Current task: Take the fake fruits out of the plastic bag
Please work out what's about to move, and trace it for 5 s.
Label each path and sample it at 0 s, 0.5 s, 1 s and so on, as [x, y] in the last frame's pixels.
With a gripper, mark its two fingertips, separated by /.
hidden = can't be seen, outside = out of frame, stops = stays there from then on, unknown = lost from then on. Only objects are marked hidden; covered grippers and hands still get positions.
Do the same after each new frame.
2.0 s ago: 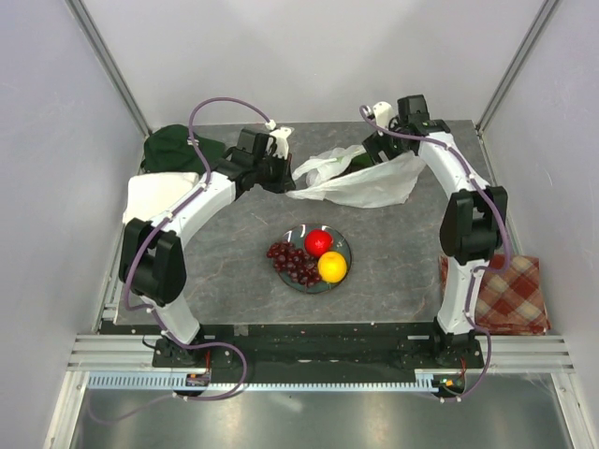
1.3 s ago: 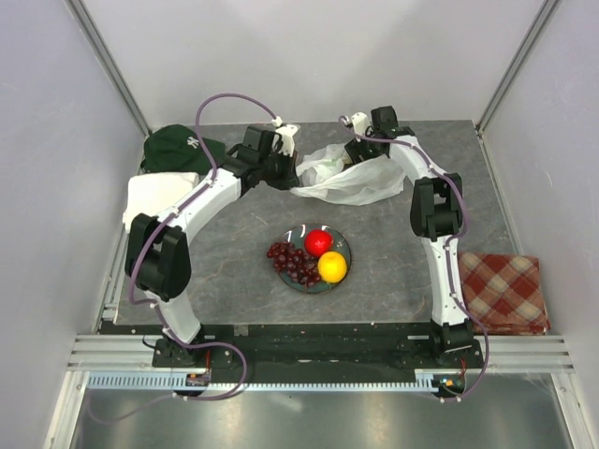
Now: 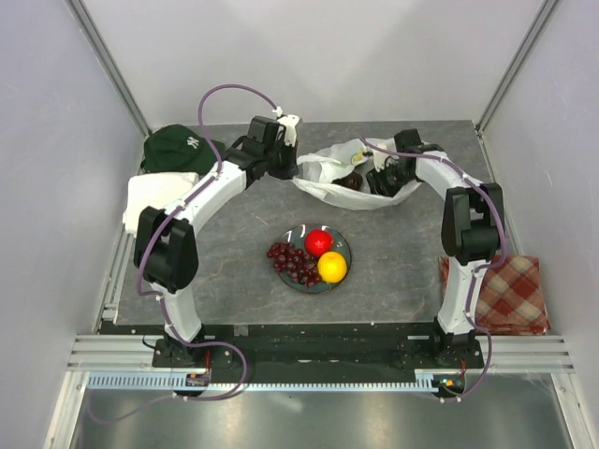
white plastic bag: [358, 175] [362, 180] [364, 179] [364, 173] [361, 167] [360, 165] [363, 165] [363, 163] [367, 150] stops
round green avocado: hidden [364, 173] hidden [359, 158] hidden hidden [375, 123] [348, 157] [294, 223] [293, 223] [298, 234]
robot's left gripper: [297, 171]/[297, 171] [302, 138]/[320, 145] [304, 150]/[320, 155] [300, 150]/[314, 154] [311, 157]/[311, 157] [308, 156]/[308, 156] [305, 154]/[305, 154] [297, 144]/[297, 144] [295, 132]/[295, 132] [293, 125]/[293, 125] [292, 128]/[292, 128]
robot's right gripper: [372, 207]/[381, 201] [374, 190]/[391, 178] [359, 181]/[379, 170] [359, 159]/[379, 147] [351, 169]/[370, 154] [355, 163]/[367, 151] [375, 129]/[390, 119] [347, 174]/[357, 157] [306, 233]/[306, 212] [303, 226]/[299, 207] [308, 234]/[298, 217]

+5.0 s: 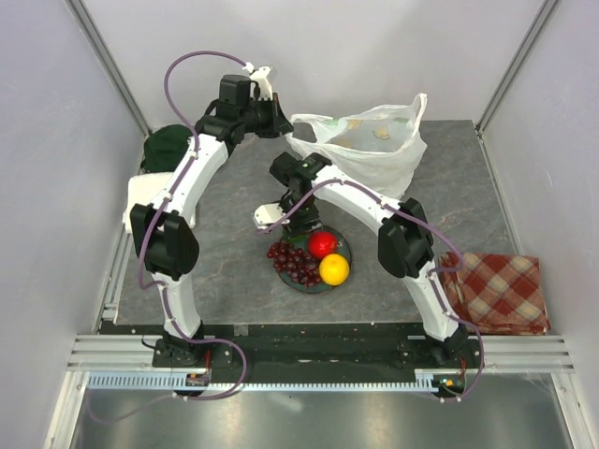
white plastic bag: [367, 152] [367, 152] [367, 152] [367, 152] [367, 154] [358, 160] [353, 166] [348, 181] [347, 178] [343, 174] [340, 171]
robot's left gripper: [292, 128]/[292, 128] [291, 128]/[291, 128] [291, 128]/[291, 128] [291, 127]/[291, 127] [292, 123]/[292, 123] [295, 134]/[295, 134] [284, 157]/[284, 157] [282, 179]/[282, 179] [274, 177]/[274, 177] stops
robot's right gripper: [308, 235]/[298, 218] [312, 236]/[301, 220] [314, 237]/[300, 218] [314, 235]/[299, 215] [307, 211]/[294, 186] [345, 118]/[345, 118] [367, 188]/[367, 188] [361, 190]/[372, 176] [346, 190]/[357, 176] [328, 162]/[339, 146] [320, 183]/[328, 166]

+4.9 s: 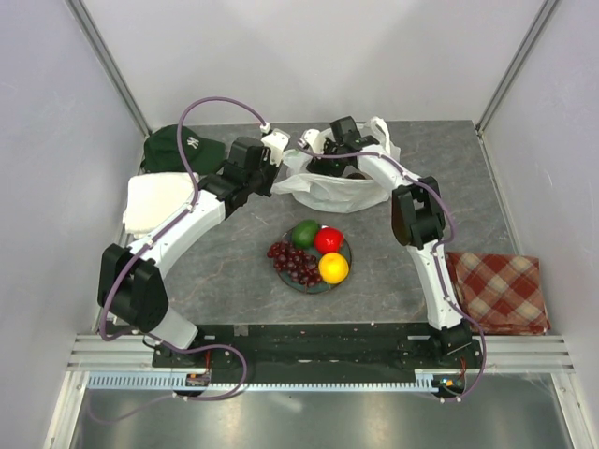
white plastic bag: [340, 171] [340, 168] [342, 174] [342, 167] [343, 162] [343, 162] [343, 162] [340, 171] [338, 185] [335, 184] [330, 174]
long dark green avocado: hidden hidden [343, 132] [328, 184] [308, 245] stops
dark purple round fruit: [356, 179] hidden [349, 181] hidden [349, 180] [349, 180] hidden hidden hidden hidden [335, 174]
robot's left gripper: [271, 178]/[271, 178] [268, 177]/[268, 177] [265, 166]/[265, 166] [267, 160]/[267, 160] [271, 157]/[271, 157] [271, 153]/[271, 153] [273, 149]/[273, 149] [276, 161]/[276, 161] [268, 189]/[268, 189] [265, 195]/[267, 195] [266, 196]/[267, 197]
robot's right gripper: [320, 183]/[329, 165] [329, 178]/[334, 167] [353, 148]/[360, 136] [336, 205]/[339, 190] [326, 257]/[326, 242] [320, 251]/[320, 235] [307, 233]/[311, 201] [340, 166]/[346, 156] [364, 229]/[371, 217] [351, 200]/[371, 183] [341, 181]/[361, 166]

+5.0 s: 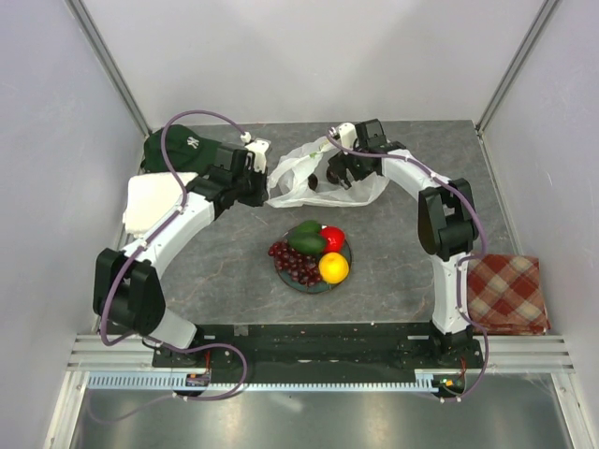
white plastic bag: [329, 174] [330, 171] [326, 168] [326, 168] [330, 168] [333, 162] stops
dark purple round fruit: [335, 175] [337, 169] hidden [338, 175] [342, 132] [334, 207] hidden hidden hidden hidden hidden
robot's left gripper: [266, 196]/[267, 196] [268, 191]/[268, 191] [268, 191]/[268, 191] [267, 191]/[267, 191] [267, 190]/[267, 190] [273, 171]/[273, 171] stops
robot's right gripper: [342, 184]/[362, 168] [336, 172]/[356, 156] [329, 184]/[348, 169] [338, 180]/[347, 173] [338, 143]/[352, 132] [336, 223]/[343, 204] [325, 269]/[324, 248] [329, 274]/[324, 255] [328, 270]/[323, 250] [337, 282]/[331, 262] [336, 290]/[328, 271]

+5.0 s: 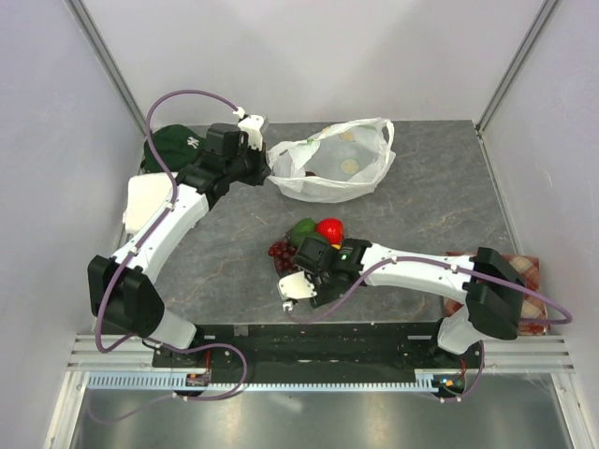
white plastic bag: [333, 161] [333, 161] [333, 162] [333, 162] [333, 162] [334, 165] [325, 181] [318, 182] [316, 182] [309, 174] [302, 166]
dark mangosteen with green cap: [309, 177] [309, 177] [309, 177] [309, 177] hidden [309, 179] [305, 189] [303, 192] [302, 191] hidden hidden
robot's left gripper: [270, 171]/[270, 171] [269, 171]/[269, 171] [270, 171]/[270, 171] [272, 170]/[272, 170] [275, 170]/[275, 170] [273, 181]/[273, 181] [260, 214]/[260, 214] [257, 214]/[257, 214] stops
robot's right gripper: [336, 290]/[328, 271] [333, 286]/[325, 267] [331, 289]/[319, 258] [318, 276]/[307, 242] [320, 208]/[333, 179] [339, 178]/[339, 178] [347, 187]/[352, 181] [307, 205]/[321, 187] [296, 198]/[308, 180] [285, 199]/[299, 182] [270, 187]/[284, 173]

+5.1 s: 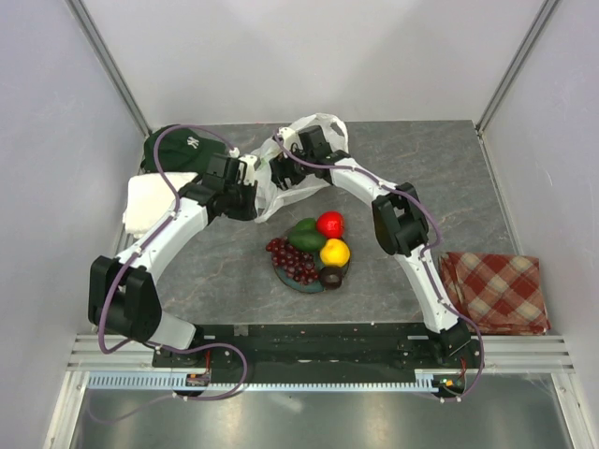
white plastic bag: [300, 165] [307, 166] [325, 170] [324, 176] [321, 176] [321, 174] [321, 172] [337, 161] [350, 182] [340, 177] [333, 173]
dark mangosteen with green cap: hidden hidden [308, 175] hidden hidden hidden hidden [334, 172] [315, 188] [309, 192] hidden
robot's left gripper: [256, 215]/[256, 215] [254, 213]/[254, 213] [257, 200]/[257, 200] [255, 199]/[255, 199] [256, 199]/[256, 199] [258, 200]/[258, 200] [259, 200]/[259, 200] [261, 190]/[261, 190] [277, 163]/[277, 163] [265, 128]/[265, 128] [262, 140]/[262, 140]
robot's right gripper: [270, 189]/[283, 177] [300, 179]/[307, 175] [363, 174]/[372, 170] [318, 182]/[336, 166] [315, 185]/[334, 171] [313, 187]/[333, 174] [314, 179]/[330, 168] [329, 176]/[345, 161] [311, 205]/[321, 191] [320, 233]/[327, 210] [328, 280]/[323, 254]

